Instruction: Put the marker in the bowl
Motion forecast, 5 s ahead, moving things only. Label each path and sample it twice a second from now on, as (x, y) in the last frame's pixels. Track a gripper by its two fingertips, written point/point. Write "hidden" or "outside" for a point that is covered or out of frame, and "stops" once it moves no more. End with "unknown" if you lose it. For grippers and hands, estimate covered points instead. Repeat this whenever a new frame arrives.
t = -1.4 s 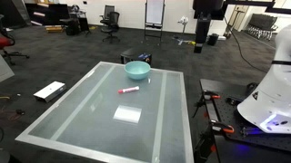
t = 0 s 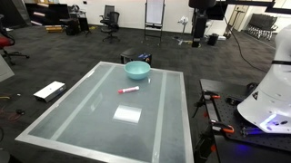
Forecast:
gripper: (193, 36)/(194, 46) (183, 33)/(188, 42) (166, 40)/(172, 49) (155, 51)/(160, 60) (155, 51)/(160, 61) (147, 60)/(152, 69) (139, 66)/(144, 76) (134, 69)/(138, 79) (134, 75)/(138, 84) (133, 79)/(137, 89) (130, 82)/(135, 91)

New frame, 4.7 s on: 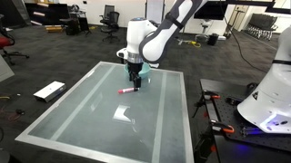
red and white marker: (129, 90) (129, 90) (129, 90) (128, 90) (124, 80) (126, 69) (132, 60) (136, 59) (138, 65) (138, 68) (136, 71)
gripper: (131, 81)/(136, 90) (129, 83)/(133, 92) (127, 88)/(129, 93) (126, 90)/(127, 92) (121, 80)/(122, 82) (122, 61)/(122, 63) (130, 53)/(129, 55) (135, 58)/(134, 59) (138, 64)/(136, 65) (137, 66)/(135, 67) (136, 61)/(130, 66)

